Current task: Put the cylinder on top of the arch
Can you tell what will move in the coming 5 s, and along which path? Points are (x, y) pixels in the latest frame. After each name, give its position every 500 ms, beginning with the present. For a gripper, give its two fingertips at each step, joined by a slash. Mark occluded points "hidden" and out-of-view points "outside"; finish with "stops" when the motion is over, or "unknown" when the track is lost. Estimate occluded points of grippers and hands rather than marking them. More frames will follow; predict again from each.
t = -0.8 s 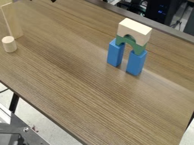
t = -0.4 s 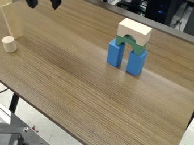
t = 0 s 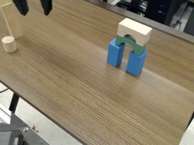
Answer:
wooden cylinder: (9, 44) (9, 44) (9, 44) (10, 43) (12, 39) (17, 27) hidden hidden (113, 3) (120, 7) (130, 10)
black robot gripper: (24, 15)/(47, 15) (11, 26)/(33, 26) (0, 38)/(22, 38) (1, 42)/(17, 41) (3, 40)/(19, 39) (9, 31)/(23, 28) outside outside (102, 0)/(119, 4) (109, 6)/(125, 10) (119, 10)/(136, 14)

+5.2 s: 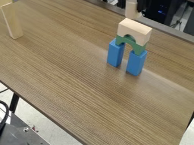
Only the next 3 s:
wooden cylinder: (133, 8) (134, 11) (133, 17) (134, 20) (138, 16) stops
black robot gripper: (122, 8)/(139, 12) (124, 11)/(140, 15) (123, 18)/(139, 23) (124, 21)/(140, 26) (127, 16)/(143, 21) stops

